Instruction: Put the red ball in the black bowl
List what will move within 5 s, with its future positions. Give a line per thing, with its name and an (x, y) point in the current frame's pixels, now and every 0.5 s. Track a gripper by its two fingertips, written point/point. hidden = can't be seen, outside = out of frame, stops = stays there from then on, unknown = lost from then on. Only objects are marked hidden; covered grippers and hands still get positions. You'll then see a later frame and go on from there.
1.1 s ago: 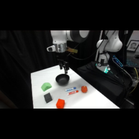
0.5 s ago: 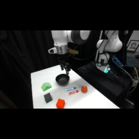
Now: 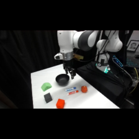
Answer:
red spiky ball: (84, 89) (84, 89) (84, 89) (84, 89) (84, 89) (84, 89) (84, 89) (84, 89) (85, 88) (84, 84) (81, 78)
gripper: (67, 74)/(72, 78) (71, 77)/(77, 82) (76, 79)/(82, 85) (79, 81)/(85, 86) (82, 84)/(89, 89) (82, 85)/(88, 91) (82, 88)/(86, 91) (84, 90)/(84, 91) (84, 88)/(85, 89) (85, 84)/(85, 85) (81, 79)/(81, 79)

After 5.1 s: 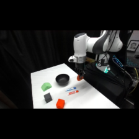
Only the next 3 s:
red spiky ball: (80, 78) (72, 72) (65, 69) (61, 70) (61, 74) (61, 77) (61, 80)
gripper: (80, 78)/(80, 78) (71, 72)/(71, 73) (64, 69)/(64, 70) (61, 71)/(61, 71) (60, 74)/(60, 74) (61, 76)/(61, 77) (60, 75)/(61, 78)

